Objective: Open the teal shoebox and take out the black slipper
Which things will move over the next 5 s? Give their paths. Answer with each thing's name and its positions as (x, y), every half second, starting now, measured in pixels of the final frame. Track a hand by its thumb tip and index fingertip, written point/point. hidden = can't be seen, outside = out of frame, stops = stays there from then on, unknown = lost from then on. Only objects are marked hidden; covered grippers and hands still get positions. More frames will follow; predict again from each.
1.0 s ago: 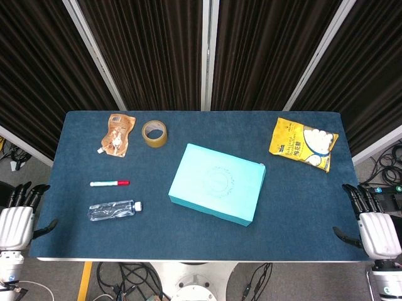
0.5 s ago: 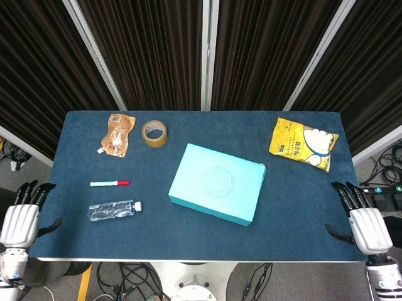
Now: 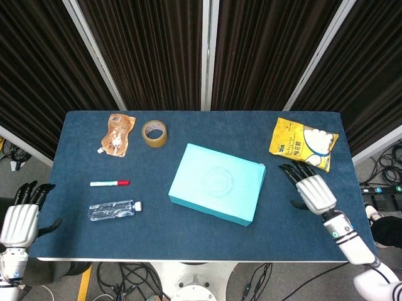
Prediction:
teal shoebox: (217, 184) (217, 184) (215, 184) (210, 182) (210, 181) (216, 161) (218, 153) (215, 156) stops
right robot hand: (291, 201)/(279, 166) (269, 192)/(254, 162) (259, 188)/(244, 169) (256, 189)/(246, 168) (257, 176)/(245, 157) (255, 156)/(264, 144) (253, 143)/(272, 127) (262, 152)/(278, 113) (232, 188)/(221, 147) (215, 191)/(199, 156) (203, 191)/(187, 160)

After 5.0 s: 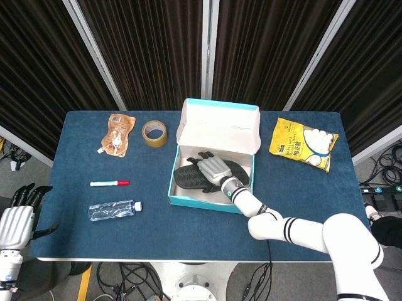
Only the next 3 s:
black slipper: (211, 175) (207, 167) (224, 144) (272, 159) (274, 176) (272, 171) (275, 172)
left robot hand: (59, 223)/(53, 187) (61, 221)/(55, 186) (62, 218)/(56, 185) (64, 218)/(60, 183) stops
right robot hand: (203, 191)/(187, 160) (197, 182)/(192, 149) (220, 150)/(224, 117) (271, 156)/(283, 132) (271, 169)/(283, 152) (265, 173)/(276, 149) (271, 181)/(278, 156)

